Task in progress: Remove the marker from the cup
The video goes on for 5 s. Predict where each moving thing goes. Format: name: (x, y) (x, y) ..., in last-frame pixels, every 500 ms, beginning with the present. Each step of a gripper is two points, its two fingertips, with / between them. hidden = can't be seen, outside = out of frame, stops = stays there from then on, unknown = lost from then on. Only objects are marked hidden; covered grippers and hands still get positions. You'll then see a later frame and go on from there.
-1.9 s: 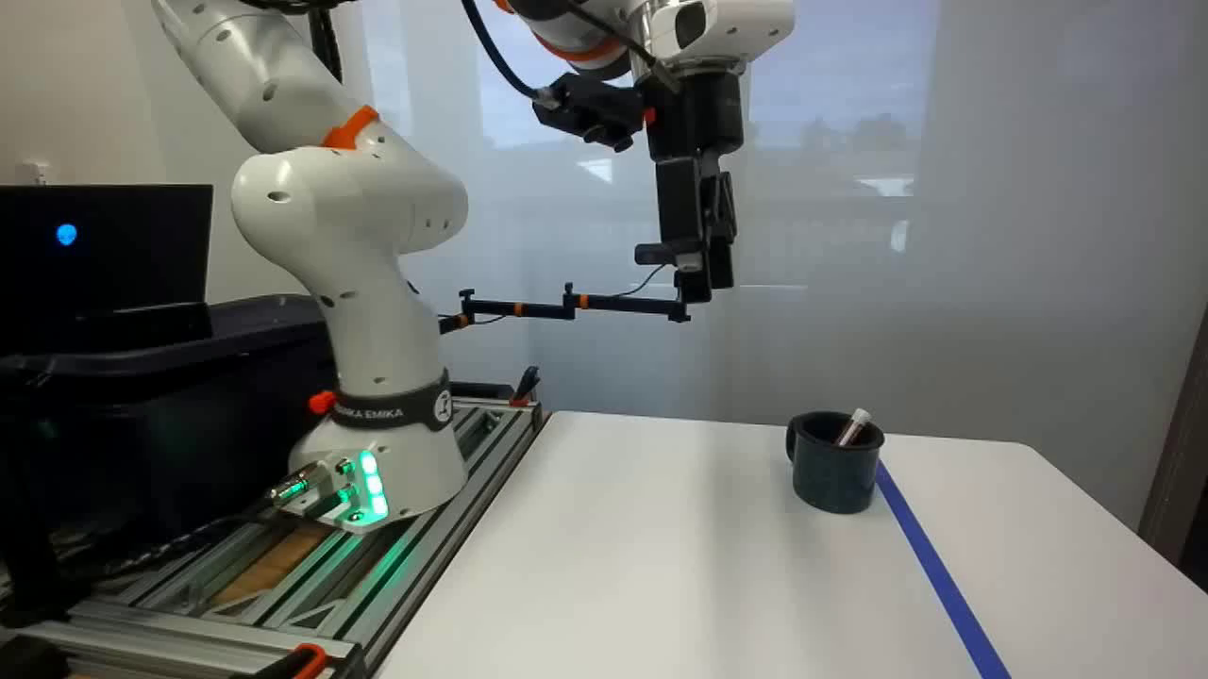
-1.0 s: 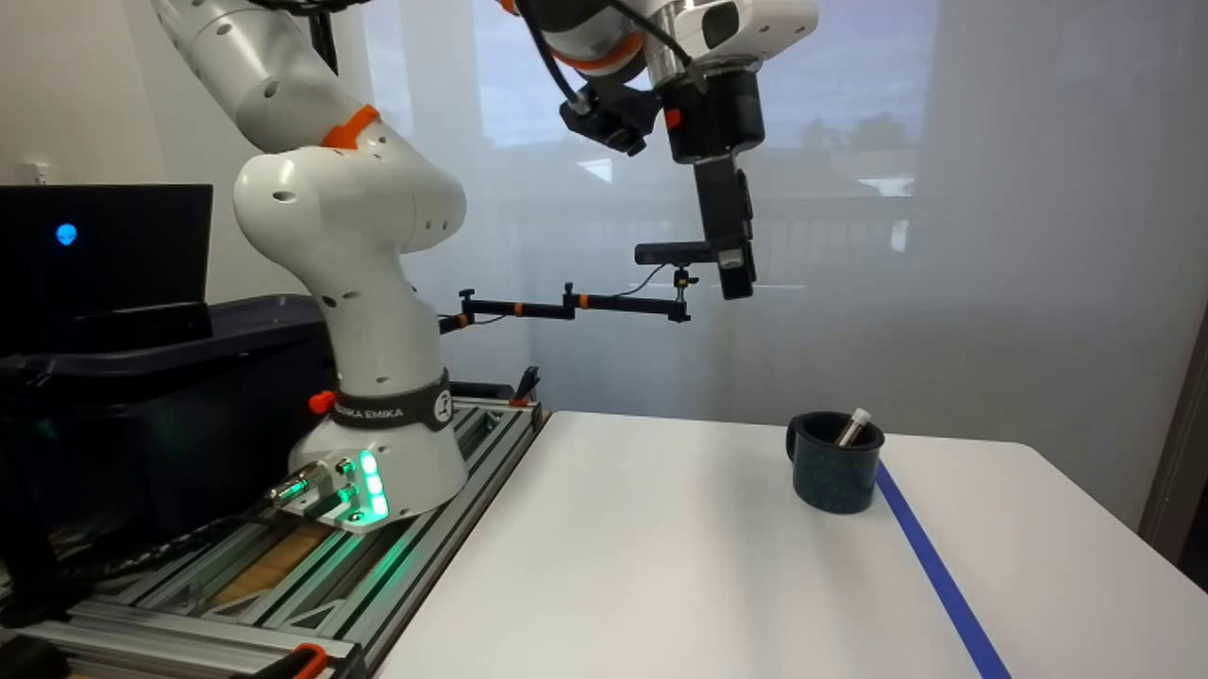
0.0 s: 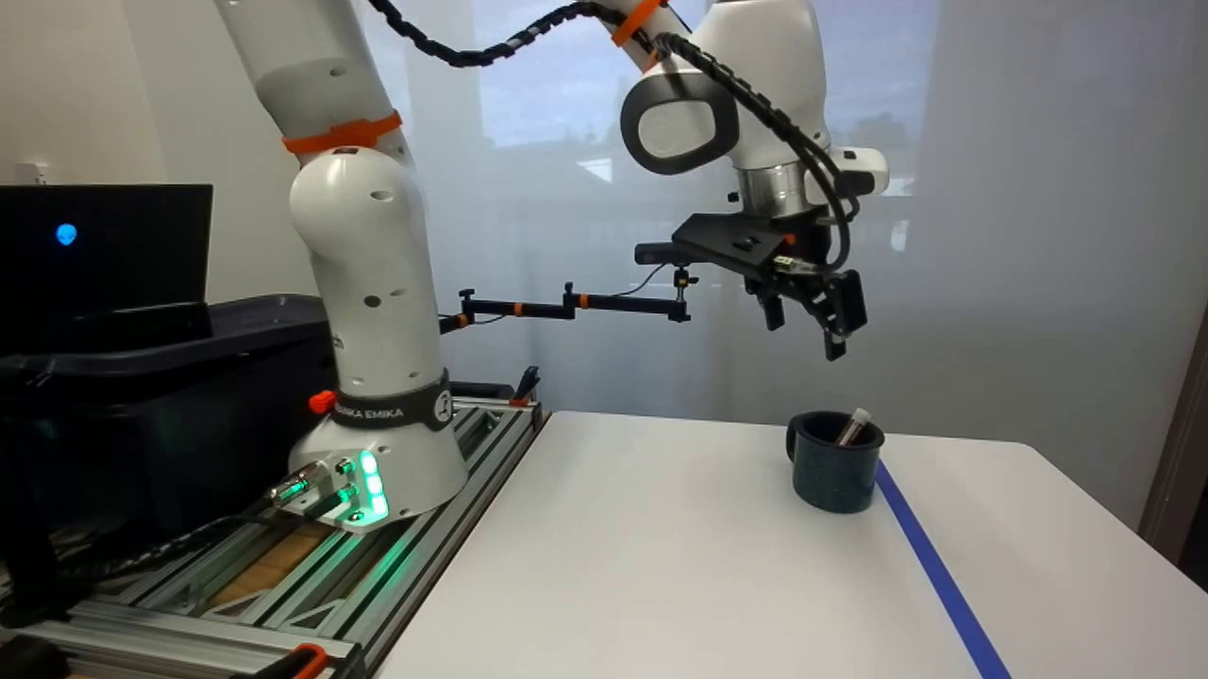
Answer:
gripper: (834, 355)/(777, 329) (857, 394)/(800, 363) (874, 427)/(820, 391) (885, 438)/(831, 404) (879, 432)/(850, 415) (868, 422)/(851, 413) (869, 421)/(845, 409) (858, 420)/(843, 411) (857, 432)/(842, 424) (852, 434)/(832, 423) (853, 441)/(829, 428)

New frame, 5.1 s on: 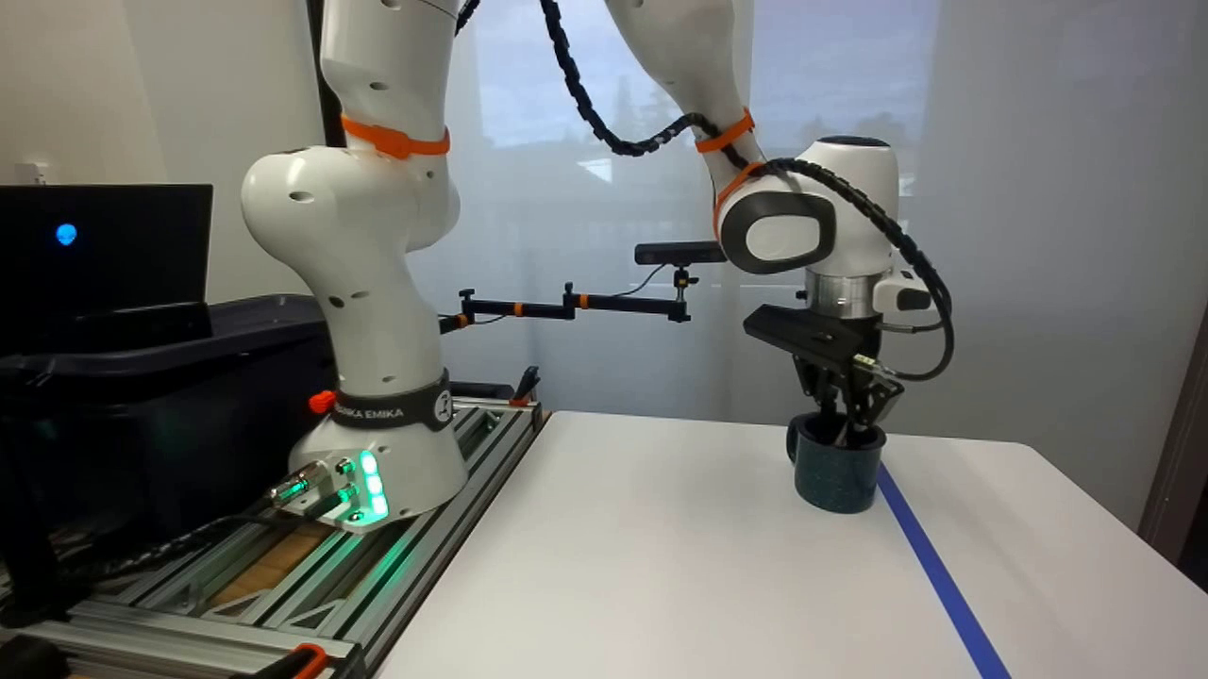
orange-capped Expo marker: (838, 449) (840, 447) (842, 447) (842, 447) (842, 447) (842, 447) (842, 447) (842, 442) (844, 418) (845, 394) (832, 416)
gripper: (854, 442)/(829, 429) (842, 443)/(834, 439) (857, 402)/(856, 402) (877, 400)/(849, 388) (884, 406)/(831, 383) (860, 425)/(828, 409) (860, 433)/(831, 419) (866, 438)/(838, 425) (867, 431)/(854, 424) (876, 382)/(862, 376) (872, 408)/(859, 398)

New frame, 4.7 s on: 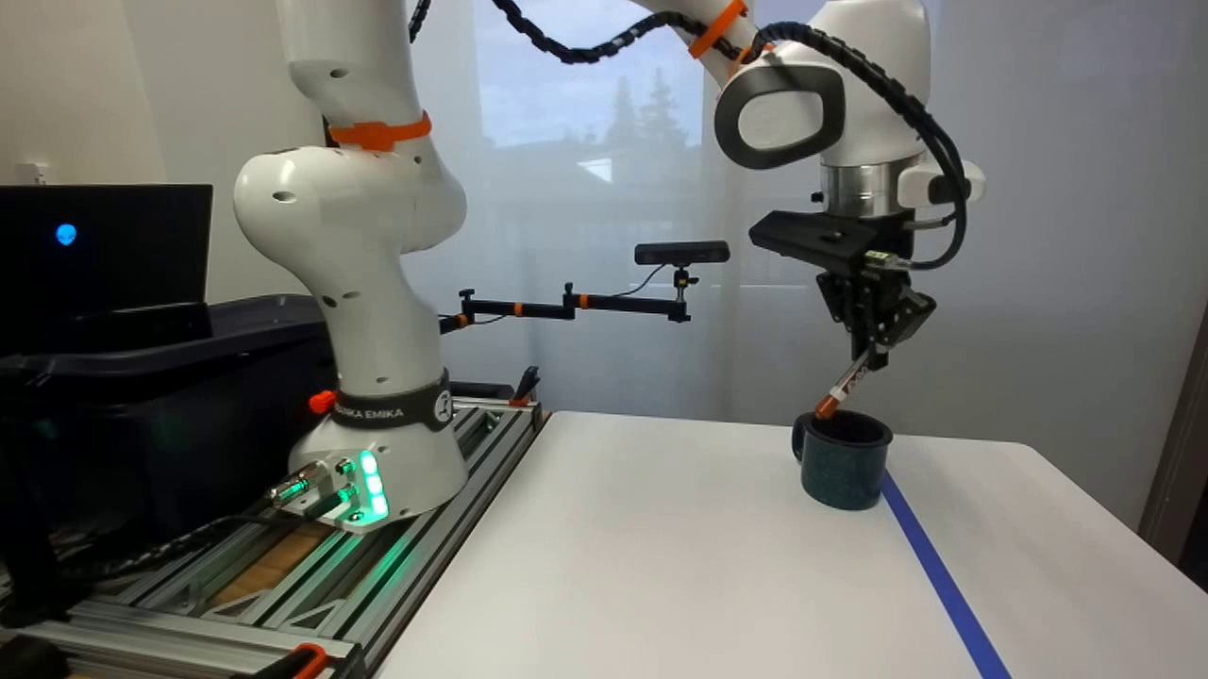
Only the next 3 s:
orange-capped Expo marker: (846, 383) (821, 445) (795, 506) (773, 564) (780, 570) stops
gripper: (877, 368)/(863, 361) (833, 469)/(824, 456) (786, 553)/(780, 538) (809, 570)/(802, 555) (815, 587)/(798, 557) (852, 545)/(817, 487) (821, 422)/(803, 381)

